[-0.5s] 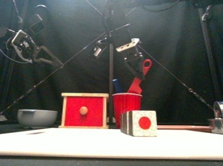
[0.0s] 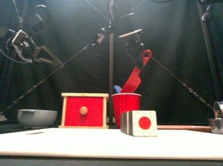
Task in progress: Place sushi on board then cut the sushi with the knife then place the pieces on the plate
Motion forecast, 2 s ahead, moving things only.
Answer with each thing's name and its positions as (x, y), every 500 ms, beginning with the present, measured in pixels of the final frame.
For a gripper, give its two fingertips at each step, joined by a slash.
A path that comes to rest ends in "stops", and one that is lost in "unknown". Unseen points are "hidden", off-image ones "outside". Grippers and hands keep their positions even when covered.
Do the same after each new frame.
red plastic knife: (133, 80) (125, 58) (127, 54) (127, 64) (128, 75)
left gripper: (63, 67)/(61, 68) (62, 55)/(61, 56) (64, 51)/(62, 52) (76, 60)/(74, 62) (89, 70)/(86, 72)
right gripper: (143, 69)/(140, 68) (138, 48)/(138, 47) (146, 50)/(145, 48) (149, 61)/(148, 60) (152, 73)/(150, 72)

